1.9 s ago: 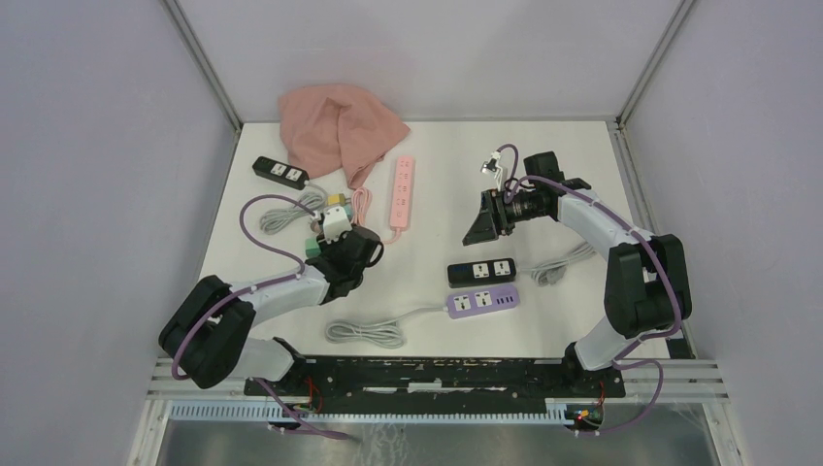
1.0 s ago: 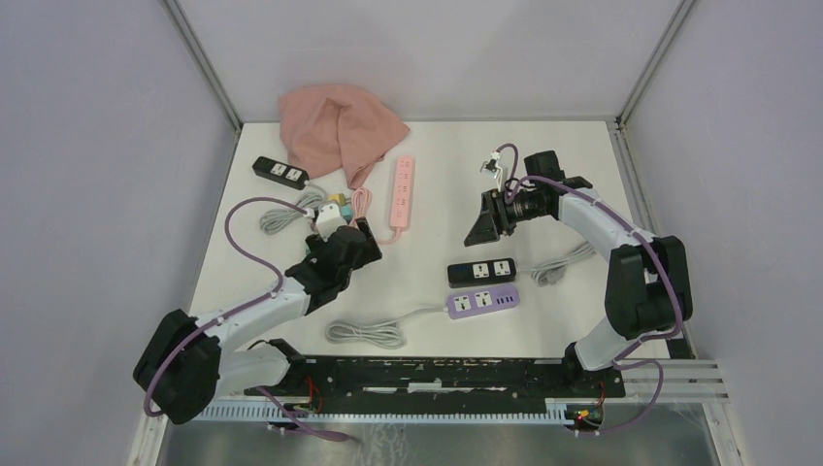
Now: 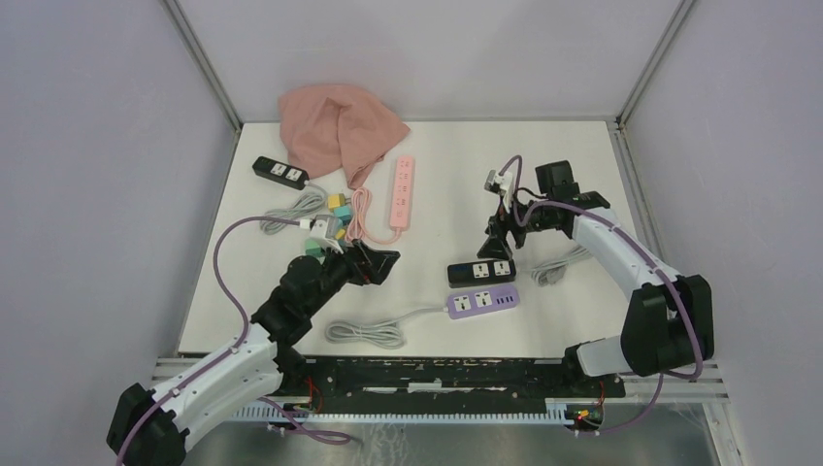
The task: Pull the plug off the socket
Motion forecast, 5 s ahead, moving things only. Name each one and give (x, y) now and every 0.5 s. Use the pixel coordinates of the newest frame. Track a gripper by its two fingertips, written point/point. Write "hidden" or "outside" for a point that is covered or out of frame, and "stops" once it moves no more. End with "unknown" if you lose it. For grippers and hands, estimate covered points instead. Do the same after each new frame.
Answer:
black power strip: (481, 272) (481, 272) (481, 273) (481, 270) (488, 243) (504, 208) (538, 164) stops
robot's right gripper: (477, 254)/(485, 232) (488, 286)/(485, 252) (488, 283)/(486, 259) (486, 281)/(486, 261) (486, 276)/(487, 258) (513, 196)/(526, 183) (534, 171)/(549, 163) (534, 171)/(559, 160) (513, 195)/(526, 168) (509, 255)/(504, 218) (502, 281)/(490, 246)

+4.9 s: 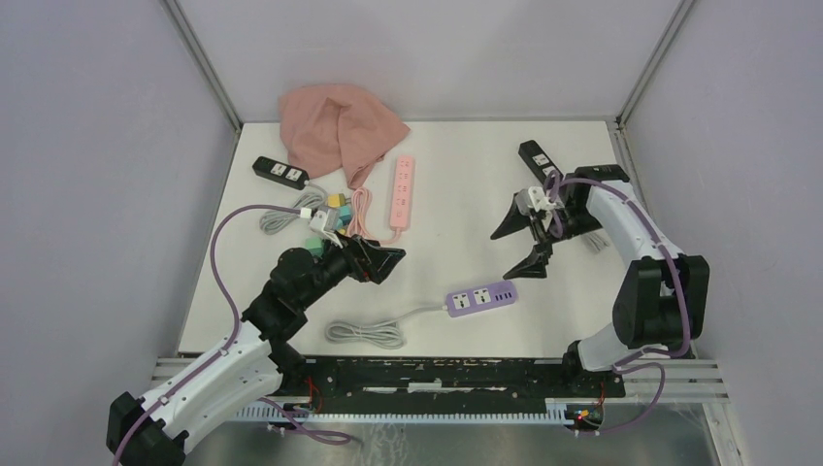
purple power strip: (481, 299) (481, 299) (481, 301) (485, 297) (517, 269) (550, 241) (580, 217) (599, 205) (597, 215) stops
robot's left gripper: (380, 242)/(403, 250) (382, 243)/(405, 250) (384, 242)/(407, 249) (383, 243)/(407, 250) (382, 243)/(406, 251) (382, 243)/(406, 251) (382, 243)/(405, 251) (382, 243)/(405, 250) (381, 244)/(404, 251) (369, 200)/(399, 208) (328, 134)/(368, 147)
robot's right gripper: (502, 275)/(491, 237) (495, 301)/(487, 265) (485, 315)/(474, 280) (480, 309)/(474, 291) (484, 292)/(480, 273) (525, 252)/(533, 236) (574, 212)/(589, 200) (589, 207)/(603, 196) (584, 217)/(605, 202) (590, 179)/(628, 157) (586, 152)/(632, 132)

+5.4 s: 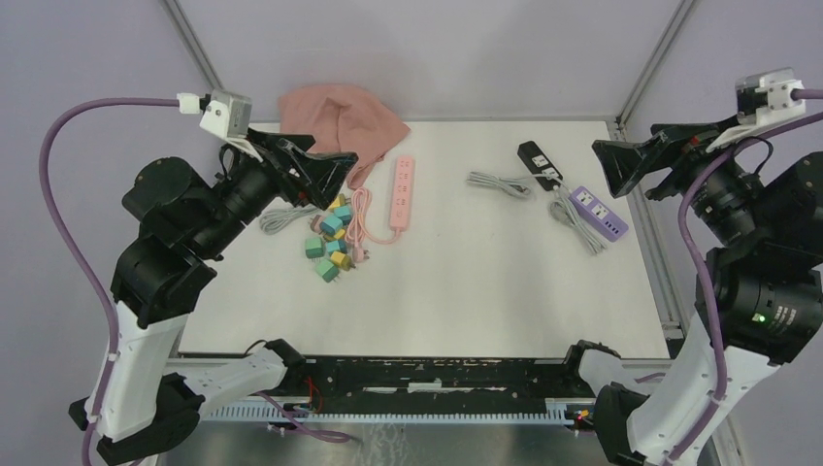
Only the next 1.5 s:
robot's left gripper: (318, 136)/(357, 152) (322, 146)/(359, 166) (321, 152)/(357, 172) (324, 154)/(361, 173)

